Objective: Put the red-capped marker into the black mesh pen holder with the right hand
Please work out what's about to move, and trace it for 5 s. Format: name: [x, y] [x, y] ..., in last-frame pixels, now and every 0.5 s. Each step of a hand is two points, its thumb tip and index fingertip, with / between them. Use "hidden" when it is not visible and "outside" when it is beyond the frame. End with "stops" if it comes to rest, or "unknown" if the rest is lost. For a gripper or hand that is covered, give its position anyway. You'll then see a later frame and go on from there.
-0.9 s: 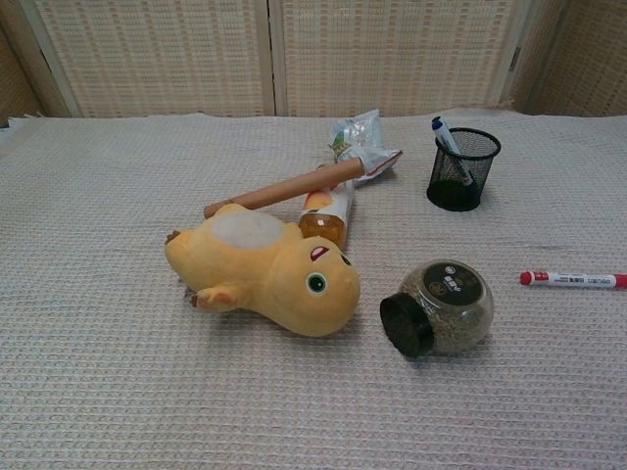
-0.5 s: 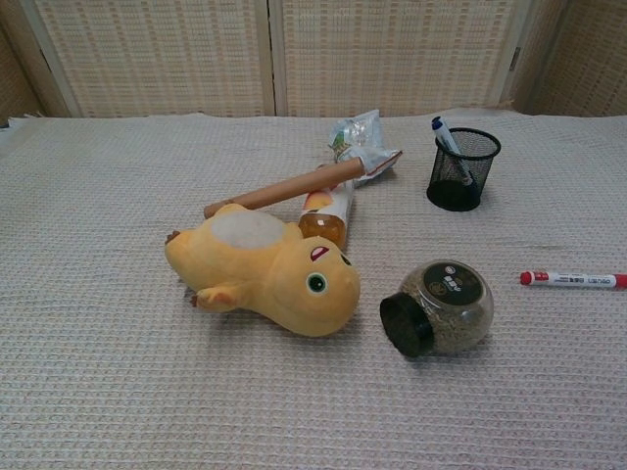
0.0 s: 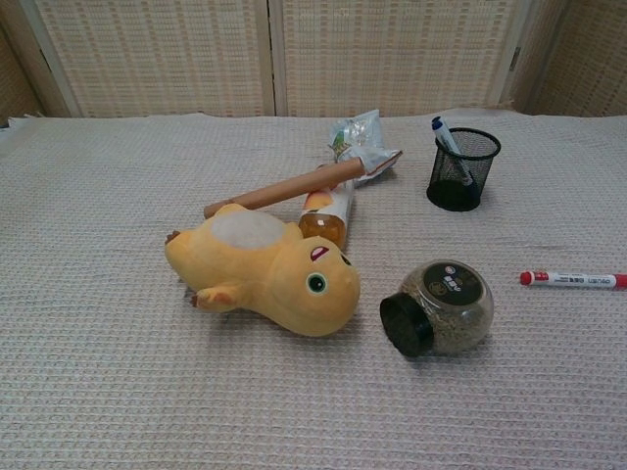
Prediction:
red-capped white marker: [577, 280] [577, 280] [577, 280] [577, 280] [577, 280] [577, 279] [576, 279] [575, 278] [573, 276] [566, 264] [538, 196]
right robot hand: outside outside outside [581, 295]/[543, 238] [553, 295]/[527, 251] [543, 288]/[535, 259] [544, 286]/[540, 262] [544, 286]/[543, 264] [540, 284]/[544, 265] [533, 271]/[537, 250] [516, 193]/[525, 171]

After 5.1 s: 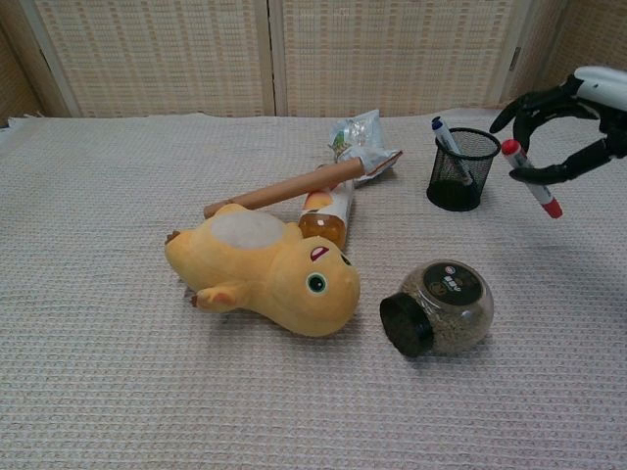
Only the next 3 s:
red-capped white marker: [532, 179] [516, 93] [477, 88] [453, 104] [454, 151] stops
right robot hand: [512, 174]/[522, 152] [503, 79]/[517, 63] [465, 71]/[476, 57] [451, 90]/[451, 71] [449, 84]/[447, 82] [556, 29]/[545, 9] outside

